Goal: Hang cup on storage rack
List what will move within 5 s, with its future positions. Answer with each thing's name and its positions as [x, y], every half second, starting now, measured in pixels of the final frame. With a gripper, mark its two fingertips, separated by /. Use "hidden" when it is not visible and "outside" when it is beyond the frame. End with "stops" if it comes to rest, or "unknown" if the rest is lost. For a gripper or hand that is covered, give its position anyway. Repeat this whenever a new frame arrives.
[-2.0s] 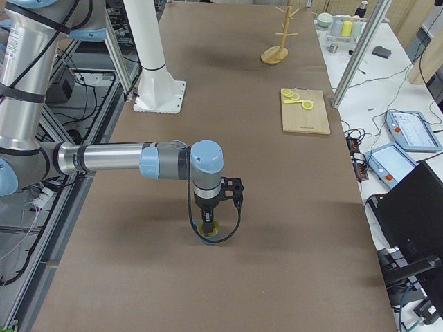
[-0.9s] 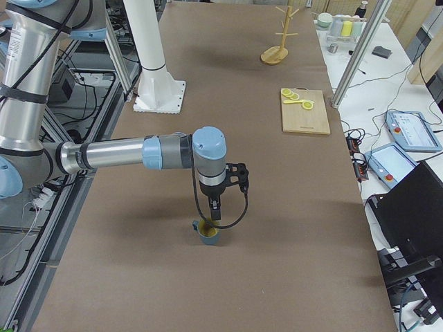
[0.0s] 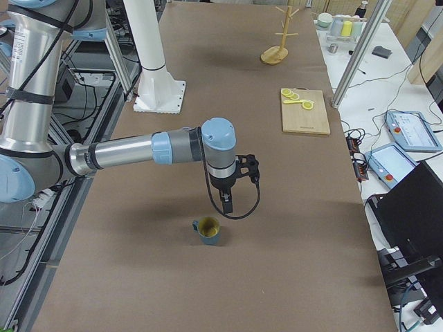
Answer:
blue mug with yellow interior: [208, 231] [208, 231] [208, 231] [208, 231] [208, 231] [208, 231] [208, 231] [211, 230] [221, 225] [242, 209] [260, 182]
robot's right gripper: [224, 188]/[228, 211] [222, 192]/[226, 215] [219, 209]/[222, 232] [214, 231]/[219, 255] [211, 228]/[217, 250] [208, 226]/[215, 248] [208, 235]/[212, 249] [213, 239]/[214, 240] [222, 234]/[223, 235] [243, 218]/[243, 219] [262, 191]/[262, 192]

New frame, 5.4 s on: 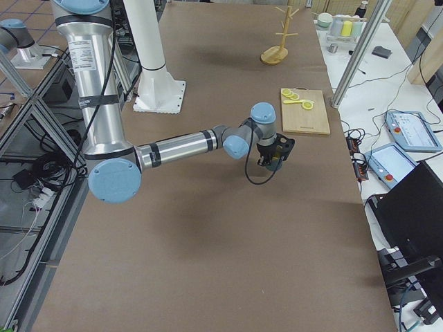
blue mug with yellow interior: [273, 160] [264, 123] [256, 106] [249, 94] [243, 92] stops
robot's left gripper: outside outside outside outside outside outside outside outside outside [257, 6]/[250, 8] [256, 30]/[248, 33]
robot's right gripper: [269, 164]/[268, 165] [259, 126]/[259, 126] [247, 102]/[246, 103] [243, 94]/[243, 94] [237, 92]/[236, 92] [234, 92]/[233, 93] [242, 85]/[231, 89] [251, 84]/[238, 91] [265, 103]/[256, 114] [270, 136]/[267, 150] [261, 172]/[262, 190]

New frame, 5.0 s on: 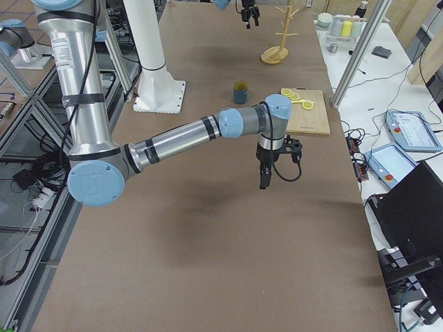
blue mug with yellow interior: [240, 93] [240, 93] [240, 93] [240, 93] [240, 93] [240, 93] [240, 93] [240, 93] [240, 90] [242, 87] [249, 77]
robot's left gripper: [256, 28]/[249, 30] [255, 51]/[246, 55] [257, 66]/[248, 71] [249, 80]/[240, 84] [244, 86]/[236, 89] [246, 89]/[239, 91] [247, 91]/[242, 93] [247, 92]/[243, 93] [246, 92]/[245, 93] [246, 91]/[245, 91] [249, 87]/[249, 87]
robot's right gripper: [262, 169]/[263, 187] [243, 196]/[245, 218] [234, 212]/[235, 235] stops

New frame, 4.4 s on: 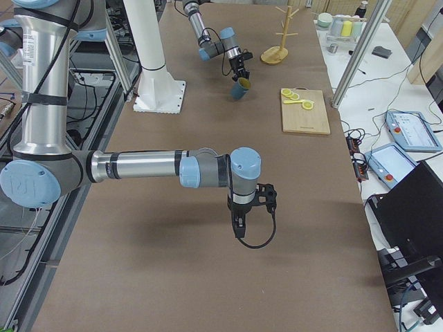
blue mug with yellow interior: [240, 89] [247, 79] [254, 70] [264, 58] [278, 43] [292, 27] [297, 23] [296, 20] stops
robot's left gripper: [246, 91]/[245, 92] [248, 88]/[248, 88] [252, 82]/[251, 82] [258, 72]/[259, 71] [271, 58]/[271, 57] [286, 42]/[287, 41] [291, 37]/[291, 37] [289, 35]/[289, 34] [290, 30]/[290, 29] stops

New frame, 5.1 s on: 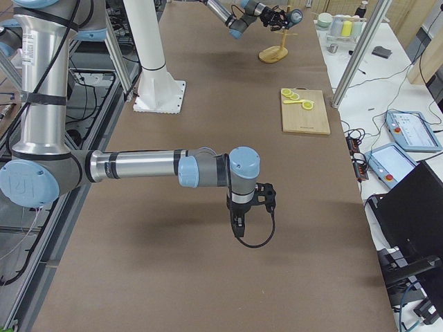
robot's left gripper: [288, 31]/[289, 30] [288, 31]/[289, 30] [288, 32]/[288, 30] [284, 35]/[290, 26] [281, 35]/[289, 21] [277, 33]/[285, 19] [271, 28]/[280, 13] [264, 19]/[272, 3] [260, 17]/[265, 1] [260, 16]/[260, 1] [256, 18]/[252, 9]

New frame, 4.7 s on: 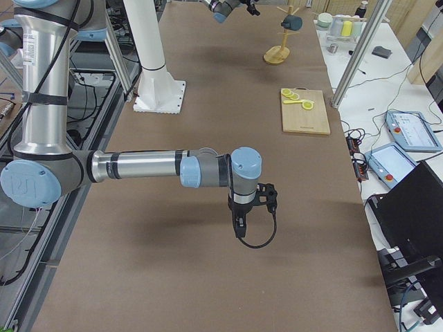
robot's left gripper: [258, 16]/[257, 4] [256, 18]/[251, 11] [257, 15]/[250, 13] [262, 1]/[253, 5] outside outside outside outside outside outside outside
robot's right gripper: [237, 211]/[239, 235] [237, 211]/[239, 235] [237, 211]/[239, 234] [237, 211]/[239, 234] [237, 211]/[239, 235] [237, 211]/[239, 235] [237, 213]/[238, 236] [236, 217]/[237, 241] [236, 228]/[238, 253] stops

